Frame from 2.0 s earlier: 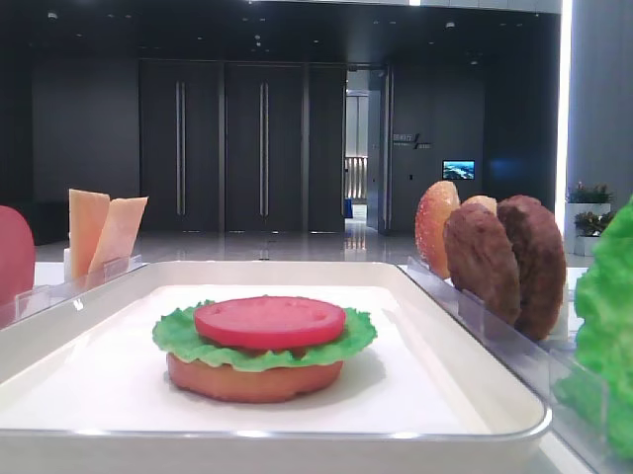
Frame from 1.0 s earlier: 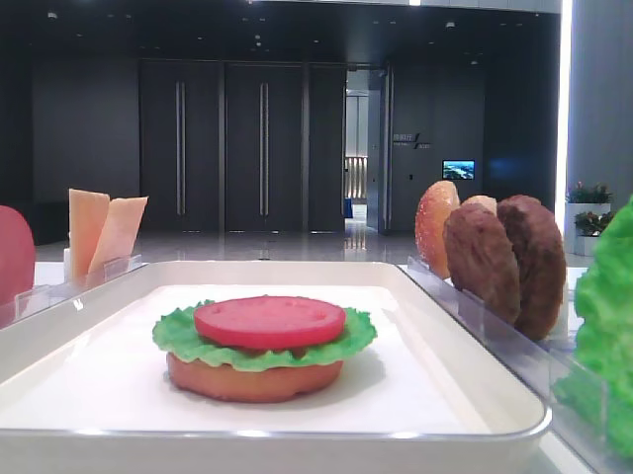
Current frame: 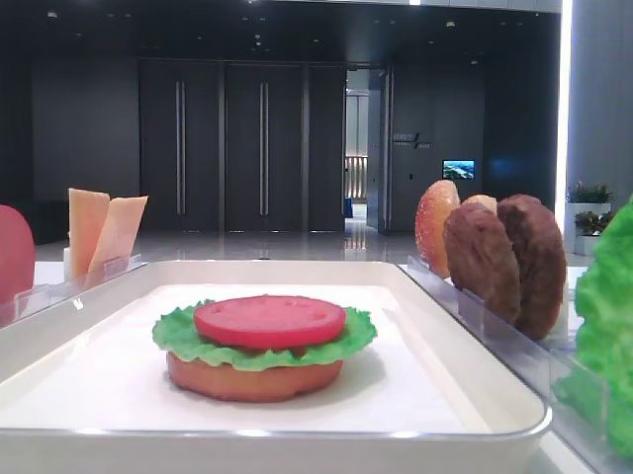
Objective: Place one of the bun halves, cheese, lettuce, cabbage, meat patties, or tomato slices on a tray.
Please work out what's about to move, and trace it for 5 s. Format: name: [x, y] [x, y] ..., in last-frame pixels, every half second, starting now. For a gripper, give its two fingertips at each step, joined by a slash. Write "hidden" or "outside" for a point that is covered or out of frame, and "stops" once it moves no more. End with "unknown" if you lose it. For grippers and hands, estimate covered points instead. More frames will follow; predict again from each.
brown meat patty: [482, 265] [482, 265] [482, 265] [482, 265] [482, 265] [482, 265] [482, 265] [482, 265] [482, 265] [482, 265] [482, 250]
robot's right gripper: outside outside [482, 12]/[569, 36] [424, 100]/[513, 118] [395, 146]/[481, 164] [382, 169]/[466, 187] [376, 167]/[458, 186] [371, 172]/[452, 190] [374, 220]/[456, 235] [395, 225]/[466, 234] [423, 229]/[457, 233]

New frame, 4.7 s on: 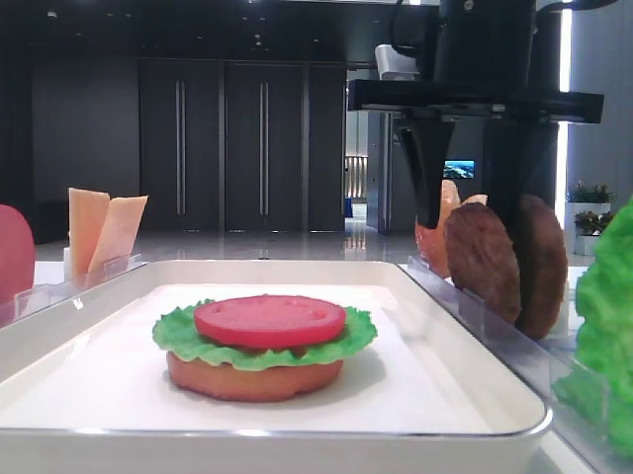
brown meat patty: [482, 265] [483, 238] [484, 212] [441, 195] [367, 184] [293, 174] [250, 201] [233, 251] [234, 257] [247, 265] [264, 289]
robot's right gripper: [410, 228]/[465, 233] [434, 231]/[451, 232] [445, 214]/[463, 216] [418, 93]/[435, 97] [341, 65]/[358, 77] [260, 70]/[275, 88] [237, 141]/[252, 157] [223, 175]/[238, 191] [226, 178]/[240, 194] [225, 177]/[262, 214] [242, 200]/[300, 247]

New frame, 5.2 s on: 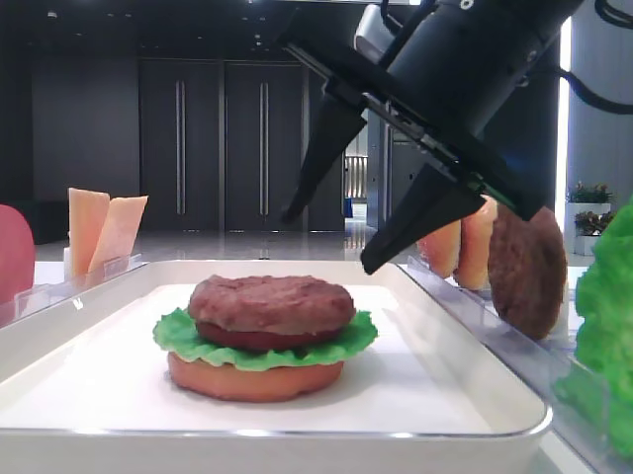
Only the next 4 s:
robot's right gripper: [264, 205]/[323, 249] [330, 130]/[394, 162] [427, 65]/[506, 83] [625, 96]/outside outside outside stops

